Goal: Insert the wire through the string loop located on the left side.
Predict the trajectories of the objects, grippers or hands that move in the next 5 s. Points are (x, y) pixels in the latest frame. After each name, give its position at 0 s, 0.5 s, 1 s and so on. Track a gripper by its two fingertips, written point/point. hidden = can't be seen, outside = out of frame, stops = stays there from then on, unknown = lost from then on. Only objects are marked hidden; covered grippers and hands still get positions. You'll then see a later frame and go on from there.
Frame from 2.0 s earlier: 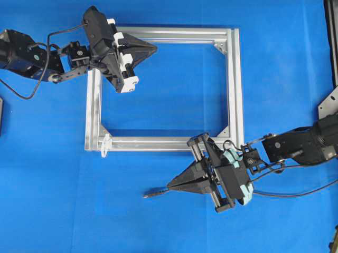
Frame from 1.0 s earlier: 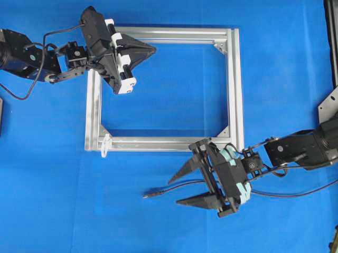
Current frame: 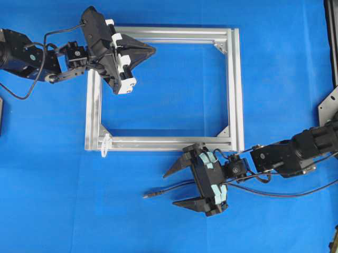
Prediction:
black wire with plug: (241, 189) (240, 188) (240, 188) (240, 187) (240, 184) (240, 184) (240, 184) (240, 184) (240, 184) (239, 163) (238, 157)
robot's right gripper: (175, 209)/(166, 176) (174, 205)/(167, 180) (170, 192)/(170, 192) (170, 193)/(170, 192) (173, 192)/(173, 192) (173, 192)/(173, 192) (173, 192)/(173, 191) (173, 192)/(173, 191) (173, 191)/(173, 191) (168, 154)/(168, 153) (167, 147)/(167, 147)

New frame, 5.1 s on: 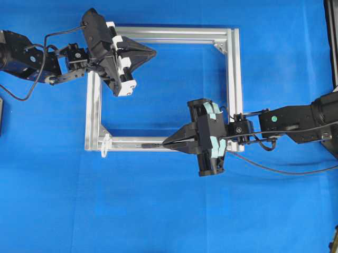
black wire with plug: (238, 156) (228, 161) (222, 163) (222, 162) (222, 162) (222, 162) (221, 163) (213, 162) (208, 163) stops
robot's left gripper: (156, 52)/(156, 54) (155, 52)/(156, 54) (156, 52)/(156, 55) (156, 52)/(156, 54) (156, 53)/(156, 55) (156, 52)/(156, 54) (156, 53)/(156, 55) (156, 53)/(156, 55) (156, 52)/(156, 54) (142, 56)/(143, 58) (102, 62)/(102, 64)
robot's right gripper: (166, 147)/(166, 147) (145, 150)/(144, 149) (137, 147)/(137, 146) (136, 146)/(136, 145) (136, 146)/(136, 145) (136, 146)/(136, 145) (135, 146)/(135, 145) (116, 145)/(116, 145) (107, 145)/(107, 145) stops

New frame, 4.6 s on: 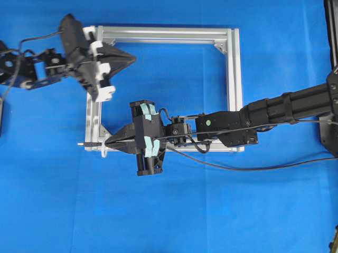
robot's left gripper: (134, 58)/(135, 60) (96, 62)/(96, 64) (83, 66)/(84, 68) (85, 124)/(85, 127) (83, 138)/(83, 140) (88, 123)/(79, 161) (93, 131)/(85, 166) (96, 132)/(88, 167) (97, 132)/(89, 166) (95, 146)/(94, 151) (95, 145)/(94, 150)

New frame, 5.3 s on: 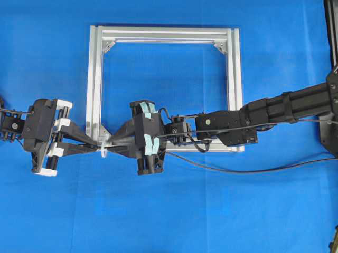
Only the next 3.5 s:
black wire with plug: (208, 167) (208, 168) (198, 169) (185, 169) (177, 166) (180, 165) (183, 164) (184, 164)
robot's left gripper: (95, 145)/(94, 151) (95, 145)/(94, 151) (78, 145)/(77, 150) (48, 140)/(46, 146) (27, 137)/(25, 142) (27, 136)/(25, 142) (32, 123)/(21, 156) (34, 123)/(23, 155)
robot's right gripper: (109, 149)/(109, 138) (110, 160)/(110, 125) stops

